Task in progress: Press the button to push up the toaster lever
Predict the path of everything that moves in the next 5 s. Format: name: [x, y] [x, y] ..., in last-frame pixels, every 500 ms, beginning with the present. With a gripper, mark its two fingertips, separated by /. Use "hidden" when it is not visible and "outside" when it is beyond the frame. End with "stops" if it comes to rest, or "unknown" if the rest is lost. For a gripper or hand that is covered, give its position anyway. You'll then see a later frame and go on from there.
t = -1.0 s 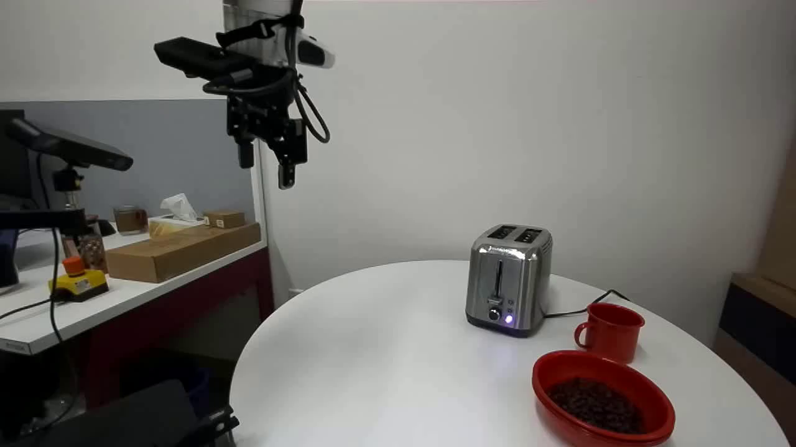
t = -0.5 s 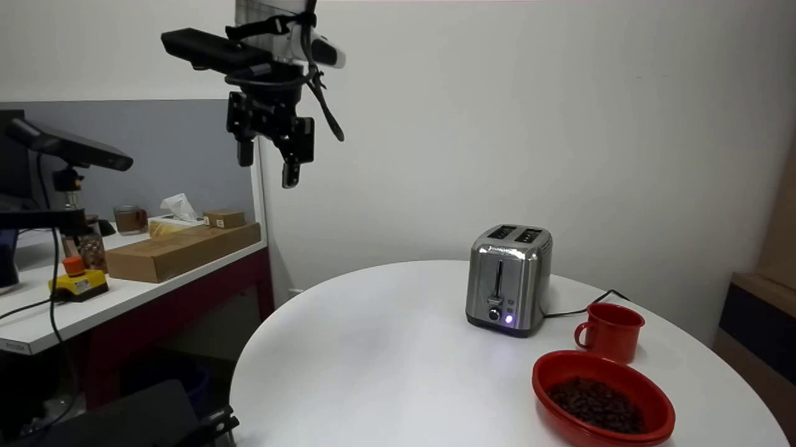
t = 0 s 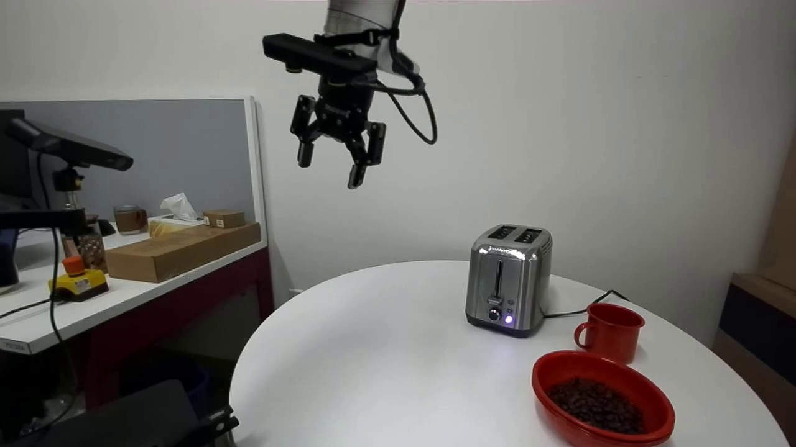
gripper: [349, 188]/[305, 168] [426, 206]/[377, 196] [474, 236]/[423, 233] [517, 263]/[464, 266] [539, 283]/[488, 286] [547, 292]/[498, 295] [552, 301]/[503, 303] [544, 309]/[496, 310] [547, 318]/[499, 317] [551, 321]/[504, 320] [553, 326]/[506, 326]

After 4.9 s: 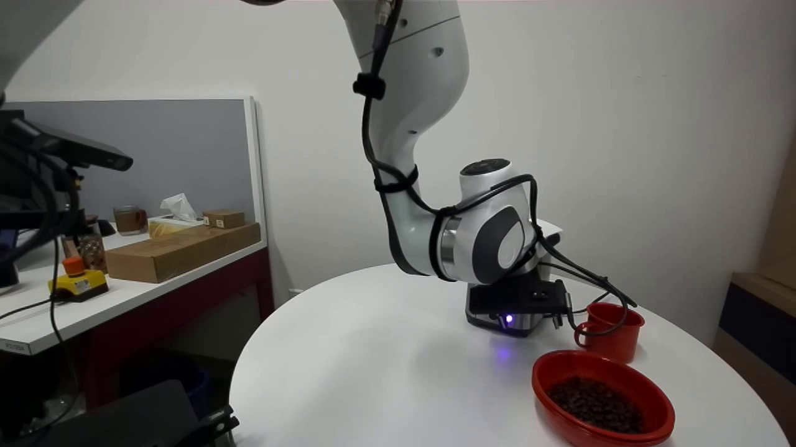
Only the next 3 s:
gripper: [553, 326]/[506, 325] [555, 326]/[508, 325] [552, 324]/[507, 324] [541, 327]/[497, 317] [490, 283]/[453, 265] [448, 227]/[408, 211] [440, 180]/[389, 176]

